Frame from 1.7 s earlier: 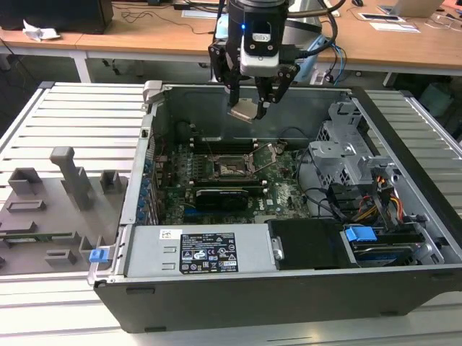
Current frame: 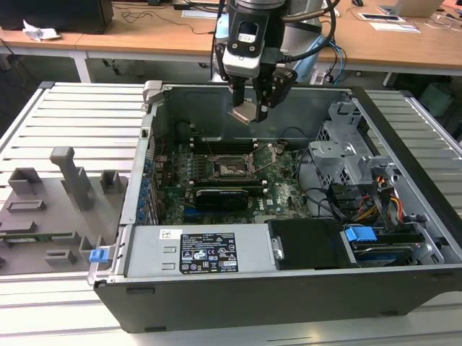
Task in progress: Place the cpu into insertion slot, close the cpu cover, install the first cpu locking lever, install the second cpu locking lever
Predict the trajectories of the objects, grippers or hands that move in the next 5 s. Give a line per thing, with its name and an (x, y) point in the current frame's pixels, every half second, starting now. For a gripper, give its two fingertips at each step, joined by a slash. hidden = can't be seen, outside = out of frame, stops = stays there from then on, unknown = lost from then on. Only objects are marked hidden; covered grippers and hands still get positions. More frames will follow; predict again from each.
gripper: (258, 122)/(239, 110) (258, 123)/(240, 110) (258, 124)/(241, 110) (257, 125)/(242, 111) (257, 125)/(243, 111) (257, 126)/(244, 111) (257, 127)/(245, 112) (256, 128)/(246, 112) stops

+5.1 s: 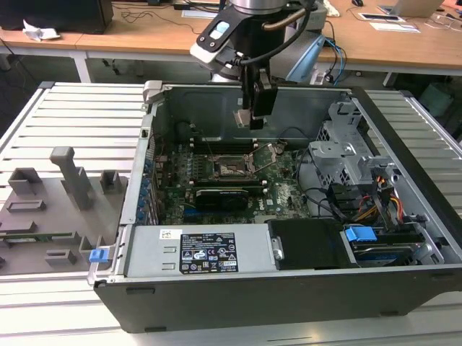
silver cpu chip: (247, 118) (247, 119) (247, 120) (247, 121) (247, 124) (247, 128) (246, 131) (246, 133) (245, 135) (244, 137) (244, 140)
gripper: (254, 130)/(248, 114) (254, 131)/(249, 115) (253, 132)/(250, 115) (253, 133)/(251, 117) (252, 137)/(249, 121) (252, 140)/(248, 124) (251, 143)/(248, 127) (251, 144)/(248, 128) (251, 146)/(248, 130) (249, 148)/(246, 132) (248, 152)/(245, 136)

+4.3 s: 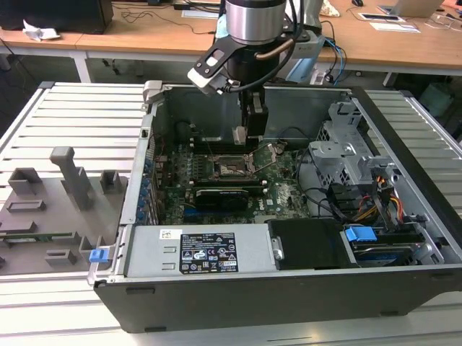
silver cpu chip: (245, 136) (244, 139) (243, 142) (242, 145) (242, 148) (241, 151) (241, 154) (240, 156) (240, 157) stops
gripper: (250, 147)/(247, 131) (248, 150)/(245, 134) (248, 154)/(244, 138) (247, 157)/(244, 140) (247, 159)/(244, 143) (246, 162)/(243, 146) (246, 165)/(243, 149) (245, 167)/(242, 151) (245, 168)/(242, 152) stops

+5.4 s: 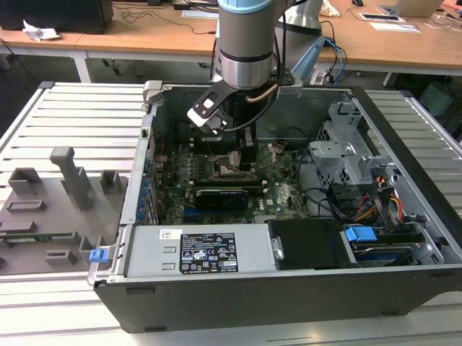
silver cpu chip: (239, 159) (239, 157) (238, 157) (236, 158) (235, 160) (234, 161) (232, 163) stops
gripper: (244, 170)/(242, 154) (243, 166)/(241, 151) (242, 167)/(240, 152) (239, 167)/(237, 152) (236, 168)/(234, 153) (234, 171)/(232, 156) (234, 173)/(232, 158) stops

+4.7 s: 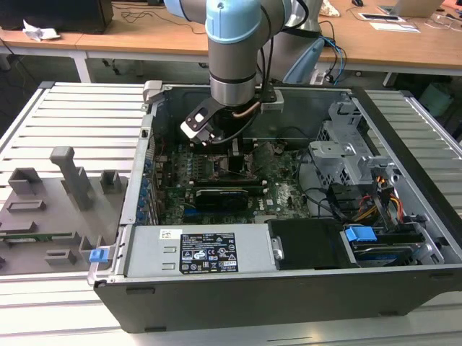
gripper: (234, 176)/(232, 161) (234, 176)/(232, 161) (234, 177)/(232, 160) (234, 174)/(232, 157) (234, 171)/(232, 158) (233, 165)/(233, 163) (233, 164)/(233, 163) stops

